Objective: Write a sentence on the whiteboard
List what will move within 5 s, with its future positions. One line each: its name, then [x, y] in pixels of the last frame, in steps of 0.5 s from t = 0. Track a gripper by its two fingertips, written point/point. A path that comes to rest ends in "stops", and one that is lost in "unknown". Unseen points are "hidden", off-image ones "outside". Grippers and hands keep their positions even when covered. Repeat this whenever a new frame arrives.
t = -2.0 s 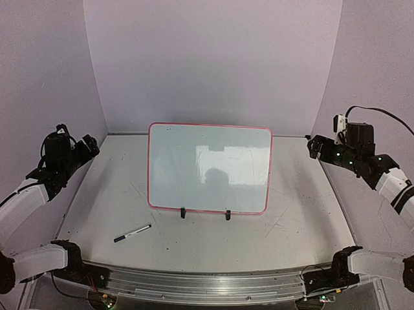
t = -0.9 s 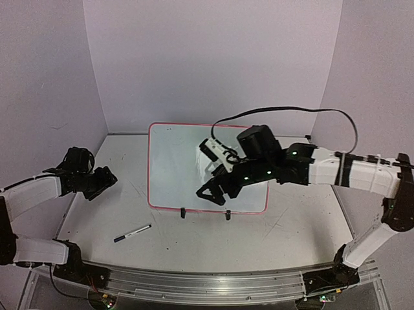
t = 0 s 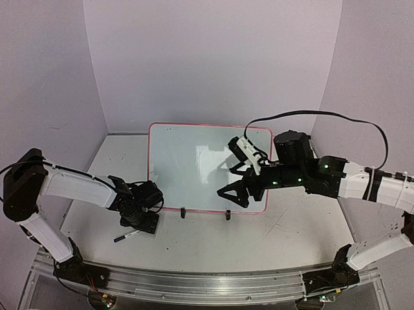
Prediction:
white marker pen: [135, 232] [135, 232] [135, 233] [135, 238] [138, 241] [138, 242] [142, 239] [171, 214] [194, 200] [201, 197] [206, 192]
dark marker cap: [120, 239] [120, 239] [120, 240] [120, 247] [129, 255] [129, 255] [136, 254] [163, 232] [184, 217] [191, 213] [196, 208]
robot's left gripper: [134, 223]/[153, 227] [141, 223]/[157, 228] [137, 228]/[152, 232] [140, 229]/[148, 231] [140, 228]/[149, 231] [139, 238]/[148, 240] [144, 233]/[147, 234] [176, 207]/[178, 208] [202, 190]/[204, 192] [205, 189]/[207, 190] [195, 182]/[211, 193]
robot's right gripper: [219, 192]/[231, 171] [236, 186]/[249, 167] [236, 188]/[248, 168] [236, 188]/[248, 169] [237, 187]/[249, 169] [236, 186]/[248, 168] [240, 183]/[255, 167] [241, 181]/[257, 172] [212, 165]/[220, 166] [203, 181]/[209, 183] [216, 175]/[218, 175]

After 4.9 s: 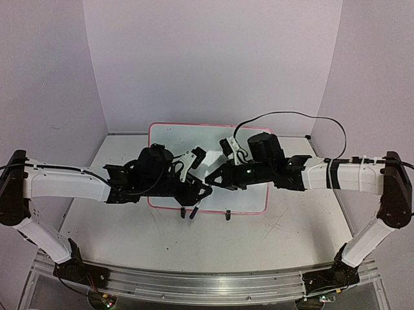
white marker pen: [202, 197] [218, 177] [217, 177] [216, 176] [216, 175] [217, 174] [217, 173] [217, 172] [226, 167] [252, 150] [261, 147]
dark marker cap: [193, 213] [205, 192] [203, 193] [202, 192] [202, 191] [202, 191] [202, 190] [203, 189] [201, 188] [171, 191] [136, 189]
robot's left gripper: [200, 182]/[211, 191] [198, 198]/[208, 205] [204, 197]/[208, 201] [206, 197]/[208, 199] [205, 193]/[207, 195] [205, 192]/[207, 195] [205, 191]/[207, 194] [205, 190]/[207, 193] [205, 192]/[207, 194] [183, 204]/[185, 206] [136, 190]/[139, 190]
robot's right gripper: [207, 180]/[208, 180] [227, 157]/[227, 157] [223, 162]/[224, 163] [220, 163]/[224, 166] [211, 176]/[218, 178] [204, 178]/[208, 179] [205, 175]/[208, 176] [207, 176]/[208, 176] [217, 168]/[218, 168] [246, 146]/[246, 146] [252, 146]/[253, 146]

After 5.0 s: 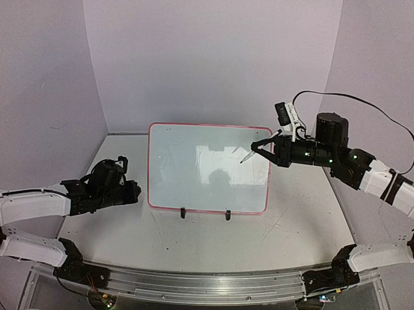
white marker pen: [261, 147] [260, 151] [260, 154] [259, 155] [261, 153] [260, 154] [262, 153] [266, 150] [266, 150] [267, 150] [241, 146]
dark marker cap: [136, 189] hidden hidden [122, 203] [122, 203] hidden hidden hidden [122, 203] stops
robot's left gripper: [136, 190]/[139, 190] [123, 206]/[126, 205] [119, 203]/[125, 202] [116, 203]/[125, 202] [114, 182]/[129, 177] [138, 200]/[154, 198] [168, 221]/[185, 224] [178, 216]/[190, 220] [188, 215]/[196, 218] [198, 215]/[212, 221] [184, 192]/[203, 197]
robot's right gripper: [252, 146]/[253, 146] [252, 152]/[253, 152] [251, 153]/[252, 153] [251, 155]/[252, 154] [253, 154]/[253, 153] [252, 155]/[253, 154] [252, 155]/[253, 155] [257, 150]/[258, 149] [258, 150]/[259, 149] [259, 150]/[260, 149] [254, 154]/[255, 153]

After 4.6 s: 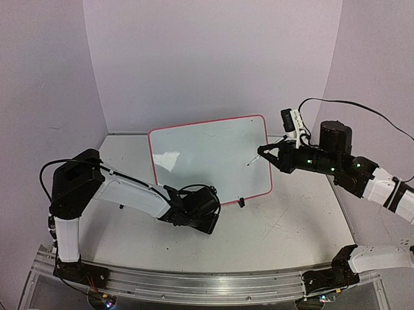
white marker pen: [267, 150] [235, 145] [203, 139] [183, 133] [180, 128] [179, 128] [179, 132] [178, 133] [171, 139] [166, 140] [163, 134]
robot's left gripper: [198, 217]/[214, 224] [166, 179]/[184, 180] [133, 167]/[142, 162] [145, 167]/[151, 165] [150, 164]/[154, 163] [153, 164]/[156, 164] [158, 163]/[160, 164] stops
robot's right gripper: [259, 150]/[260, 150] [250, 153]/[252, 153] [200, 142]/[202, 141] [177, 135]/[179, 134] [173, 127]/[175, 125] [171, 126]/[174, 125] [171, 130]/[173, 129] [171, 130]/[173, 129] [165, 139]/[167, 137] [162, 138]/[164, 136] [157, 131]/[159, 129]

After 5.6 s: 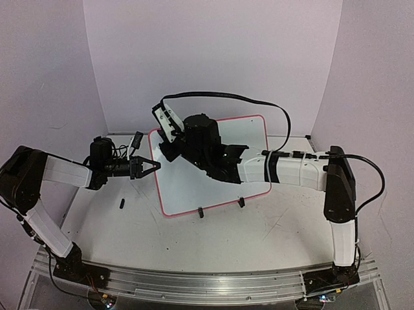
white marker pen: [165, 134] [168, 134] [166, 134] [164, 134] [162, 137] [162, 143] [167, 146] [171, 149] [169, 151] [165, 150] [163, 150]
robot's right gripper: [160, 131]/[162, 129] [163, 130]/[165, 129] [161, 131]/[163, 129] [158, 132]/[160, 130] [157, 135]/[159, 133] [156, 142]/[158, 140] [163, 144]/[165, 143] [167, 147]/[169, 145] [163, 150]/[166, 148] [159, 148]/[161, 146] [158, 146]/[160, 145]

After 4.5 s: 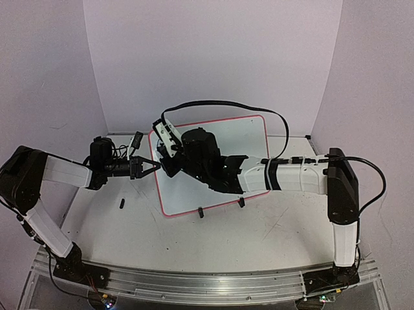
white marker pen: [165, 150] [163, 150] [162, 150] [162, 152] [163, 152] [165, 153] [168, 151] [171, 150] [179, 142] [188, 135] [184, 134]
robot's right gripper: [159, 148]/[161, 147] [159, 147]/[162, 145] [154, 148]/[156, 147] [156, 151]/[158, 150] [158, 149]/[160, 148] [160, 151]/[162, 150] [164, 149]/[166, 148] [167, 147]/[169, 146] [167, 146]/[169, 145] [185, 121]/[188, 119] [174, 135]/[176, 134]

